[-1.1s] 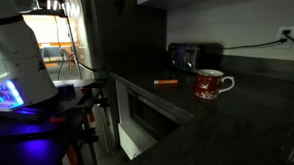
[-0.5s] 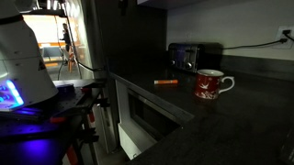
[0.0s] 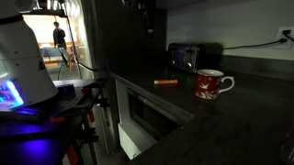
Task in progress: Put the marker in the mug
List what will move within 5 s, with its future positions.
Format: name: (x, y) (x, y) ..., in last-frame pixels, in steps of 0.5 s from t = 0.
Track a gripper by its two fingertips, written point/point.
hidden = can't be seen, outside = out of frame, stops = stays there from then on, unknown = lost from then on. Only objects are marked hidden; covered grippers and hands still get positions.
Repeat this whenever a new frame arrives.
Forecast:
orange marker: (166, 82) (166, 82) (166, 82) (166, 82) (166, 80) (167, 72) (173, 57) (174, 52) (176, 48) (188, 41) (200, 40)
gripper: (150, 38)/(148, 37) (164, 66)/(159, 61) (175, 82)/(169, 75) (178, 86)/(173, 81) (176, 82)/(174, 81) (177, 73)/(175, 72) (184, 55)/(181, 54) (181, 47)/(178, 46) (182, 46)/(179, 45) (198, 35)/(194, 34) (209, 29)/(204, 29)

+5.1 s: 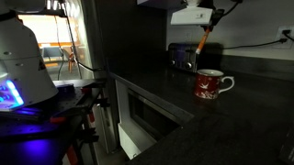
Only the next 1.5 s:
orange marker: (203, 40) (223, 49) (225, 65) (224, 68)
gripper: (211, 30)/(207, 30) (233, 35)/(228, 36) (236, 53)/(231, 53) (236, 56)/(231, 56)

